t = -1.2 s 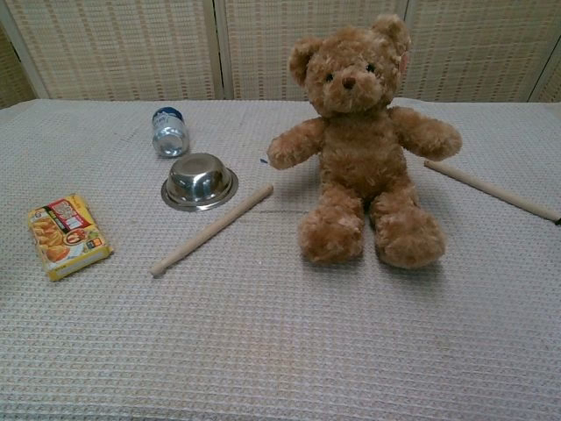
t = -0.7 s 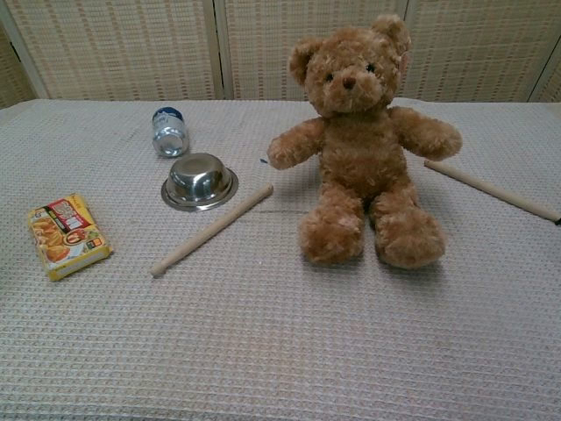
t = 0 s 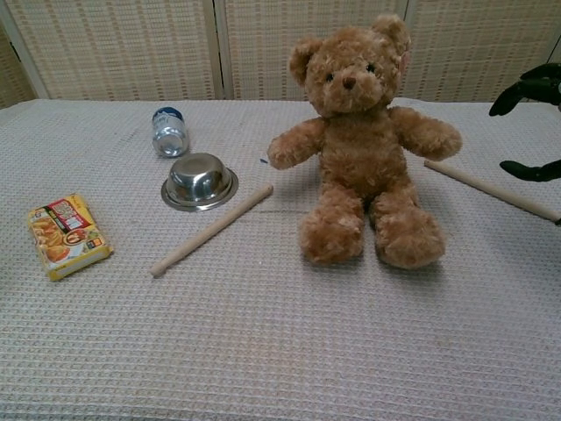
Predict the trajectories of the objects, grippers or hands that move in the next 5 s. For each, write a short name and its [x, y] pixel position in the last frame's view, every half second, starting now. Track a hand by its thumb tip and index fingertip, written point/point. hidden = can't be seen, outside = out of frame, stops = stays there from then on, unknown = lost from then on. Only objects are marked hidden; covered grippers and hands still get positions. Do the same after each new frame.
five-fingered robot hand: [501, 164]/[491, 114] [465, 165]/[458, 124] [442, 161]/[437, 128] [445, 150]/[443, 122] [455, 134]/[455, 112] [457, 151]/[457, 127] [459, 141]/[458, 118] [458, 147]/[458, 123] [458, 143]/[458, 120] [457, 149]/[456, 126] [461, 160]/[455, 104]

